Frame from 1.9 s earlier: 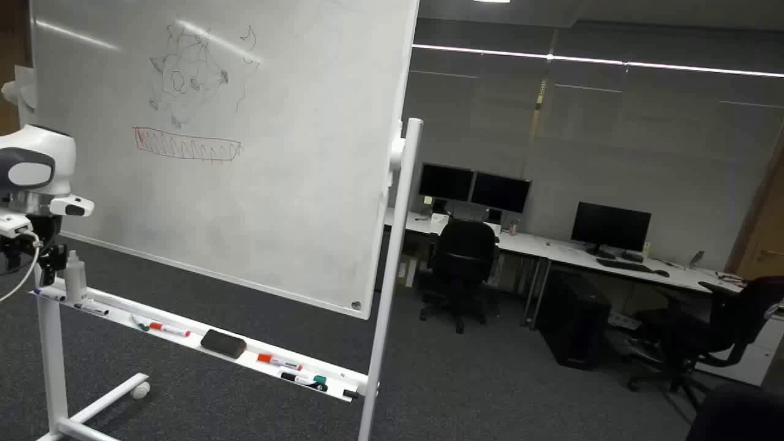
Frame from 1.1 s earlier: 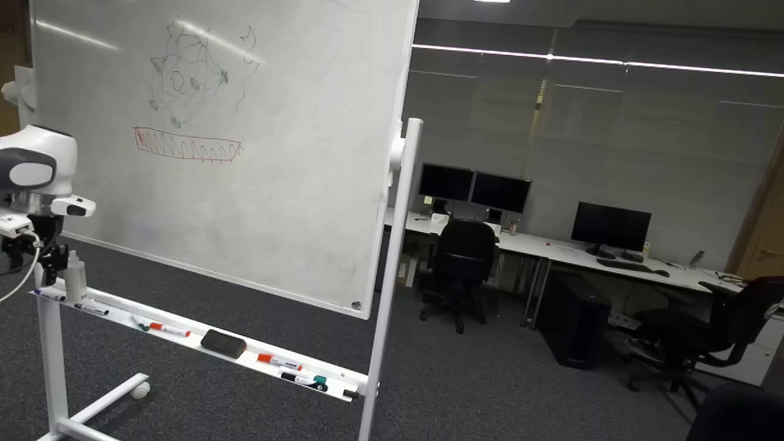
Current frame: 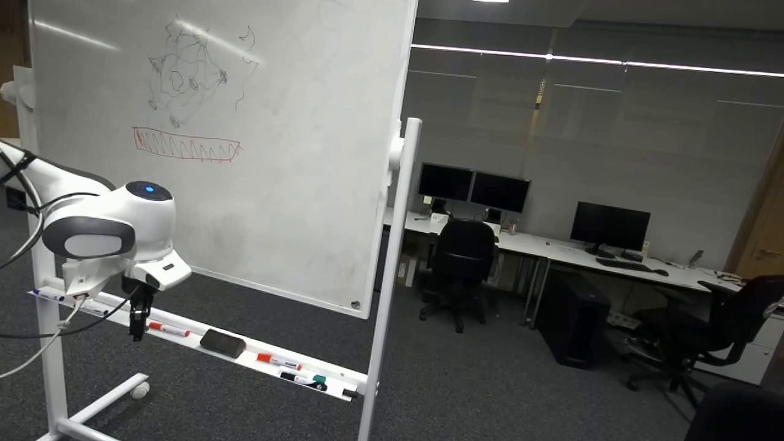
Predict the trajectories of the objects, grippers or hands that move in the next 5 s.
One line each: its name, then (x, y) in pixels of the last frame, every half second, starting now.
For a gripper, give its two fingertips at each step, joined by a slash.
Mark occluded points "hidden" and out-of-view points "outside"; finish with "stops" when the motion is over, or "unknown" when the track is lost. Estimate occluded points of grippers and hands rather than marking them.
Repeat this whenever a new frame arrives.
robot gripper: (135, 341)/(142, 325) (142, 350)/(152, 331) (163, 352)/(172, 327) (164, 356)/(182, 326) (166, 361)/(192, 325) (172, 364)/(198, 330) (177, 359)/(203, 326) (189, 350)/(213, 318) (193, 349)/(217, 318) (200, 348)/(222, 318) (203, 354)/(226, 325)

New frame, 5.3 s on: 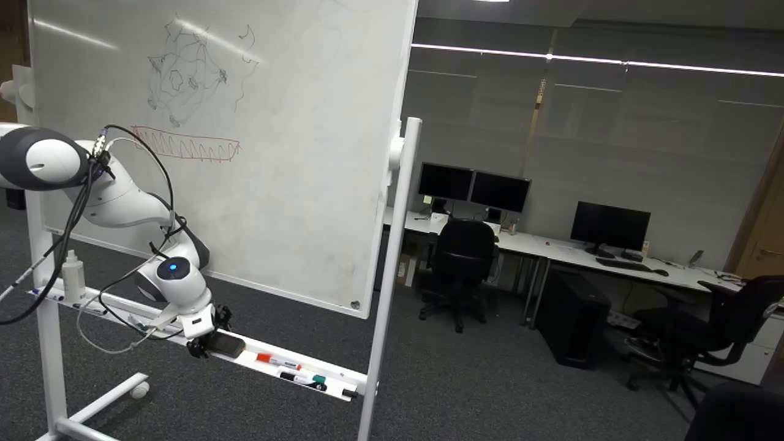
black whiteboard eraser: (223, 344) (223, 344) (223, 344) (224, 343) (222, 344) (209, 339) (186, 339) (168, 345) (171, 330) (171, 295) (164, 255)
robot gripper: (205, 356)/(228, 328) (205, 357)/(227, 332) (206, 356)/(227, 330) (210, 352)/(225, 332) (210, 351)/(221, 335) (194, 345)/(206, 329) (170, 347)/(181, 331) (154, 354)/(164, 337) (164, 336)/(167, 322) (167, 302)/(164, 289) (164, 262)/(158, 251)

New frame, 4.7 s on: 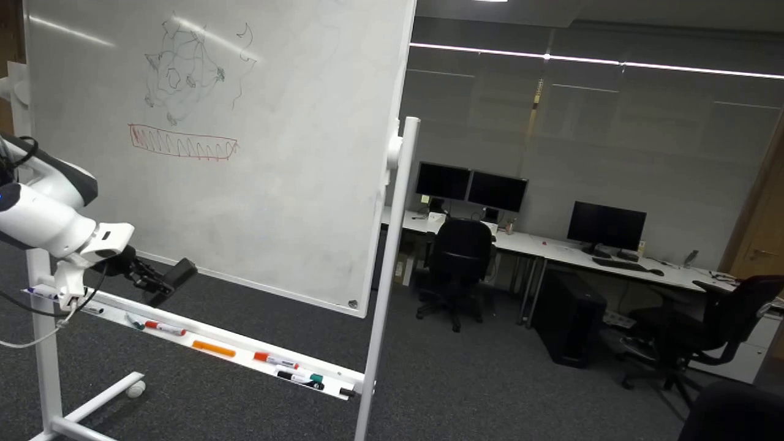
black whiteboard eraser: (170, 282) (161, 240) (146, 188) (136, 160) (135, 159) (135, 159) (135, 155) (136, 150) (139, 143) (154, 120) (169, 100)
robot gripper: (168, 289)/(163, 277) (162, 248)/(155, 237) (150, 195)/(141, 187) (143, 168)/(132, 161) (143, 166)/(132, 160) (143, 166)/(132, 160) (143, 163)/(132, 156) (144, 159)/(133, 151) (148, 153)/(135, 143) (162, 129)/(149, 121) (179, 107)/(166, 103)

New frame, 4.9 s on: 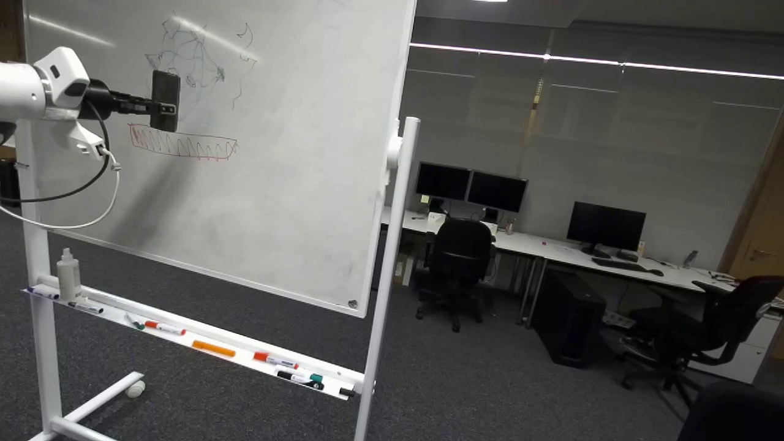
black whiteboard eraser: (164, 102) (181, 96) (193, 103) (204, 112) (213, 118) (212, 114) (211, 110) (213, 122) (215, 133) (212, 139) (215, 141)
robot gripper: (175, 109)/(162, 104) (191, 103)/(178, 98) (202, 109)/(189, 105) (213, 116)/(200, 112) (222, 122)/(209, 118) (221, 119)/(209, 115) (220, 115)/(208, 111) (222, 126)/(210, 123) (224, 137)/(211, 133) (221, 142)/(209, 139) (224, 145)/(212, 141)

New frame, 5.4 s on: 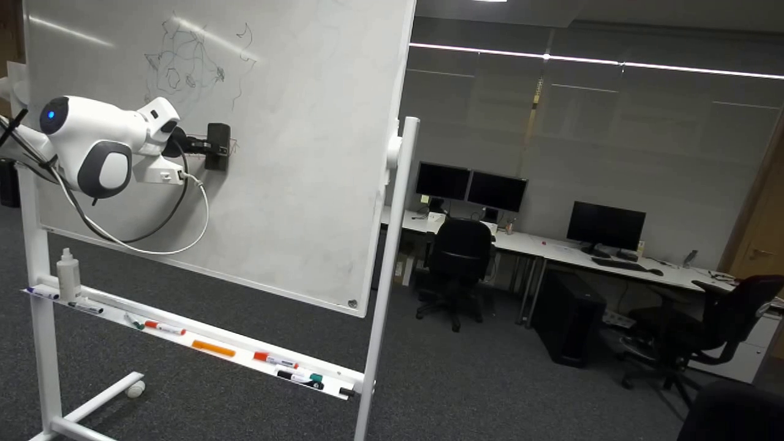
black whiteboard eraser: (217, 147) (229, 146) (240, 146) (228, 145) (199, 143) (174, 142) (164, 144) (170, 145) (186, 145) (216, 152) (230, 154)
robot gripper: (228, 151)/(214, 146) (239, 151)/(225, 146) (249, 152)/(235, 146) (237, 150)/(222, 145) (209, 147)/(194, 143) (183, 145)/(168, 141) (172, 146)/(158, 142) (179, 147)/(164, 144) (196, 148)/(181, 145) (226, 155)/(211, 151) (240, 159)/(225, 154)

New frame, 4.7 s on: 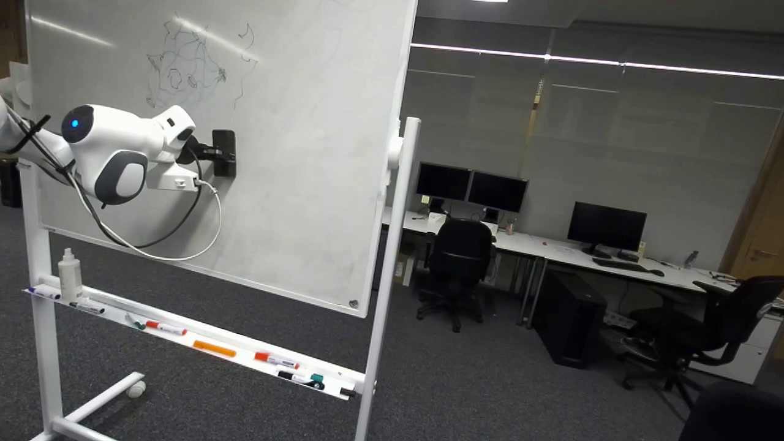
black whiteboard eraser: (224, 153) (232, 154) (222, 153) (185, 153) (148, 153) (147, 154) (148, 153) (164, 149) (156, 148) (146, 147) (136, 147)
robot gripper: (234, 157)/(219, 152) (242, 159)/(227, 154) (232, 157)/(217, 152) (194, 156)/(179, 151) (157, 154)/(142, 151) (156, 156)/(141, 152) (157, 154)/(142, 151) (173, 150)/(158, 146) (165, 149)/(150, 145) (155, 148)/(140, 145) (145, 147)/(130, 145)

